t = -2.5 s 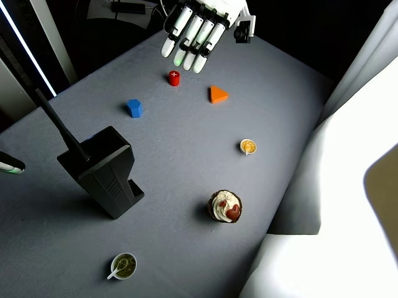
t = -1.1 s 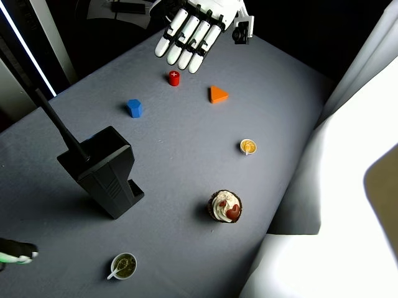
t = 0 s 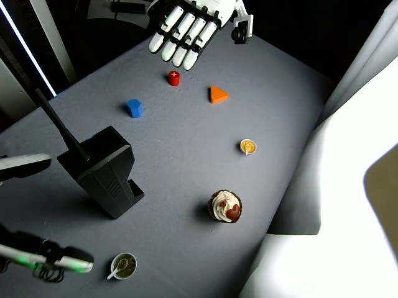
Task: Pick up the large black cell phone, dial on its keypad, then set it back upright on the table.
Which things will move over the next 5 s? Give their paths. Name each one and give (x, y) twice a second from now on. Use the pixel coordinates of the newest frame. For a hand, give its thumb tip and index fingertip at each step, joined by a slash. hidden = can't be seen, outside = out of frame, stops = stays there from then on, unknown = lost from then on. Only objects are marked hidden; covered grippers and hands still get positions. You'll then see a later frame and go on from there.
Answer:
large black cell phone: (101, 169) (101, 169) (101, 169) (100, 167) (99, 165) (80, 153) (49, 134) (31, 126) (38, 134) (58, 138) (90, 138)
left robot hand: (50, 160)/(93, 261) (65, 149)/(110, 246) (80, 138)/(128, 231) (87, 134)/(133, 207) (90, 135)/(131, 177) (71, 129)/(112, 153) (36, 118)/(82, 134) (17, 115)/(66, 125) (22, 121)/(73, 131) (40, 123)/(96, 131) (72, 121)/(128, 132)
right robot hand: (150, 15)/(152, 51) (150, 15)/(151, 50) (150, 14)/(149, 50) (150, 14)/(149, 50) (150, 14)/(149, 50) (158, 17)/(152, 49) (172, 22)/(157, 48) (183, 27)/(156, 46) (186, 49)/(153, 67) (185, 81)/(161, 109) (183, 95)/(157, 127)

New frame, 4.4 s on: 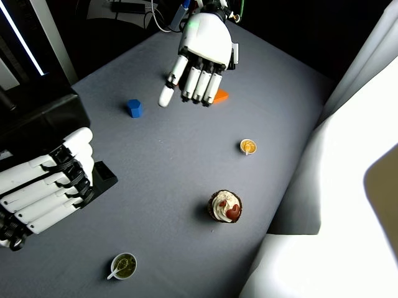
large black cell phone: (52, 138) (84, 138) (116, 138) (131, 137) (132, 134) (132, 135) (132, 137) (126, 142) (107, 152) (97, 175) (114, 177)
left robot hand: (34, 124)/(90, 131) (66, 122)/(122, 132) (98, 120)/(154, 132) (113, 117)/(172, 130) (114, 114)/(173, 128) (114, 115)/(173, 128) (114, 117)/(173, 129) (106, 122)/(165, 135) (86, 133)/(147, 147) (76, 154)/(138, 171) (97, 157)/(153, 175)
right robot hand: (186, 78)/(162, 105) (183, 92)/(158, 123) (181, 107)/(153, 142) (178, 119)/(158, 153) (188, 106)/(164, 143) (188, 112)/(165, 148) (181, 116)/(156, 148) (168, 94)/(139, 116) (148, 45)/(115, 48) (134, 32)/(115, 23) (151, 38)/(167, 104)

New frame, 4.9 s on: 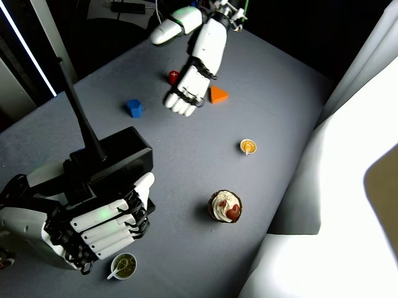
large black cell phone: (113, 178) (118, 176) (118, 174) (118, 172) (118, 170) (113, 175) (112, 178) (111, 178) stops
left robot hand: (96, 157)/(152, 175) (101, 155)/(156, 175) (102, 153)/(156, 173) (102, 151)/(155, 170) (103, 150)/(155, 168) (98, 155)/(150, 171) (97, 157)/(148, 175) (96, 157)/(146, 175) (95, 156)/(144, 174) (95, 156)/(145, 174) (96, 154)/(146, 182)
right robot hand: (152, 40)/(168, 105) (147, 30)/(162, 100) (144, 30)/(158, 100) (140, 29)/(155, 100) (137, 29)/(152, 100) (137, 29)/(152, 100) stops

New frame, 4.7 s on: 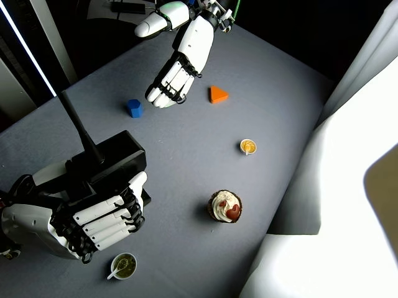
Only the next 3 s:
large black cell phone: (109, 178) (108, 180) (107, 183) (106, 185) stops
left robot hand: (95, 156)/(145, 174) (97, 152)/(147, 187) (100, 148)/(149, 200) (94, 142)/(145, 214) (55, 136)/(111, 238) (10, 153)/(49, 284) (0, 146)/(3, 237)

